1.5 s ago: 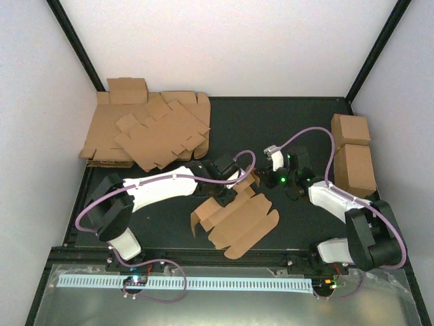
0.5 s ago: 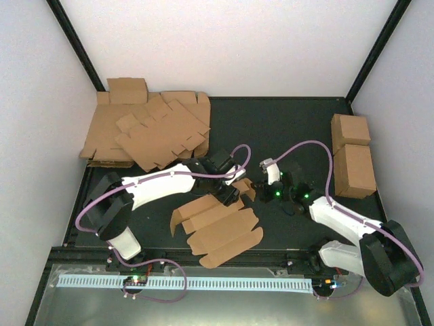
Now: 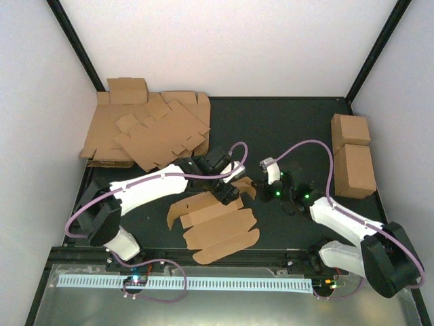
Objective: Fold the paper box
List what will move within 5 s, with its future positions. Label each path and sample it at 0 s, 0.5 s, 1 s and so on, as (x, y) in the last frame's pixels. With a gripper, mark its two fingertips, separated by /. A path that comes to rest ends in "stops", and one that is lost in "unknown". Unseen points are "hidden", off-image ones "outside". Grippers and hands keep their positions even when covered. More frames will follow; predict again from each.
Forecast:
brown cardboard box blank: (216, 223) (215, 220) (215, 218) (217, 218) (222, 220) (223, 220) (225, 222) stops
robot's left gripper: (224, 185)/(237, 198) (213, 172)/(230, 188) (196, 163)/(212, 173) (204, 187)/(214, 193) (209, 194)/(219, 203) (209, 195)/(220, 206) (211, 198)/(222, 210) (211, 199)/(222, 209) stops
robot's right gripper: (252, 184)/(252, 184) (252, 180)/(252, 179) (249, 179)/(250, 179) (249, 178)/(249, 178) (248, 179)/(249, 179) (248, 179)/(249, 179) (248, 180)/(248, 179) (247, 181)/(251, 178) (248, 180)/(260, 173) (247, 183)/(258, 184) (243, 190)/(250, 195)

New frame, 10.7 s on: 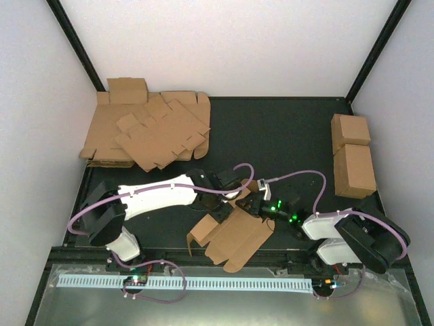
brown cardboard box blank: (233, 227) (233, 227) (233, 228) (233, 228) (232, 229) (230, 229) (230, 230) (231, 231) (233, 232) (235, 234) (235, 236)
robot's right gripper: (236, 203)/(237, 203) (236, 203)/(238, 204) (241, 198)/(247, 200) (247, 187)/(247, 187) (241, 194)/(241, 194) (238, 196)/(238, 196) (237, 197)/(238, 197) (238, 197)/(238, 197) (238, 193)/(238, 193) (237, 195)/(237, 195) (238, 197)/(238, 197)

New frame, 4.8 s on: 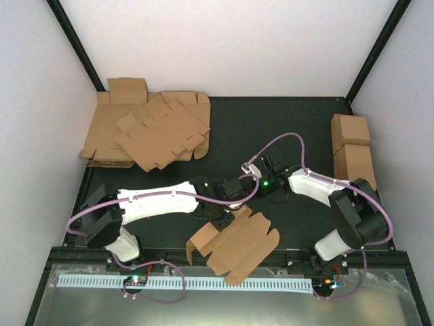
brown cardboard box blank: (235, 236) (236, 235) (237, 235) (236, 234) (234, 233) (233, 231) stops
robot's left gripper: (219, 216)/(227, 225) (221, 214)/(229, 222) (221, 213)/(229, 222) (220, 212)/(228, 221) (220, 211)/(228, 220) (219, 209)/(227, 219) (217, 207)/(225, 216) stops
robot's right gripper: (236, 197)/(237, 197) (247, 192)/(248, 192) (252, 172)/(266, 167) (252, 176)/(265, 169) (252, 183)/(264, 175) (247, 184)/(254, 176) (251, 185)/(253, 183) (250, 188)/(251, 187) (246, 190)/(249, 188) (242, 194)/(250, 190) (245, 192)/(252, 189)

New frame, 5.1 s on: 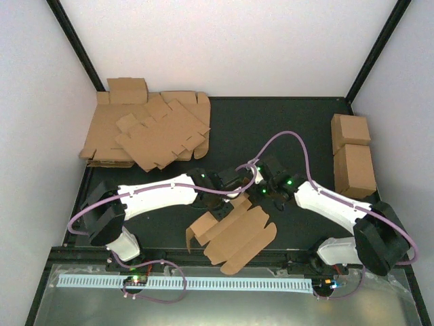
brown cardboard box blank: (232, 230) (231, 230) (230, 230) (230, 230) (230, 233) (229, 238) (220, 238) (211, 237) (212, 235) (219, 232) (218, 235)
robot's left gripper: (218, 206)/(226, 215) (219, 206)/(227, 215) (217, 205)/(225, 213) (216, 206)/(225, 214) (218, 207)/(226, 215) (220, 208)/(228, 216) (223, 200)/(232, 208) (216, 203)/(228, 216) (217, 203)/(226, 215) (216, 201)/(225, 209) (213, 200)/(222, 208)
robot's right gripper: (246, 190)/(253, 187) (246, 190)/(249, 189) (252, 192)/(253, 191) (253, 195)/(254, 194) (254, 197)/(255, 197) (248, 198)/(249, 197) (246, 203)/(246, 203) (249, 202)/(249, 202) (249, 199)/(249, 199) (248, 199)/(249, 199) (244, 206)/(245, 206)

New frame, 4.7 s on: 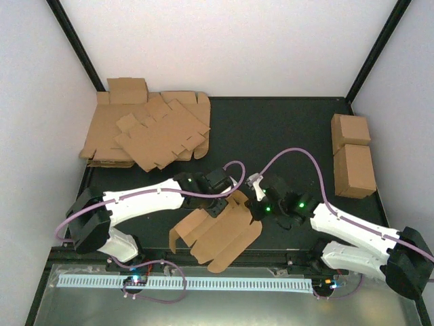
brown cardboard box blank: (218, 231) (218, 238) (218, 241) (218, 243) (218, 244) (217, 244) (219, 244) stops
robot's left gripper: (214, 199)/(223, 208) (212, 202)/(221, 210) (213, 206)/(221, 215) (214, 207)/(223, 216) stops
robot's right gripper: (246, 204)/(247, 204) (243, 209)/(244, 208) (238, 218)/(240, 217) (234, 222)/(239, 218) (232, 222)/(239, 216) (233, 222)/(238, 217) (235, 219)/(241, 209) (260, 195)/(269, 193) (256, 187)/(262, 188) (239, 200)/(243, 201) (241, 203)/(244, 203)

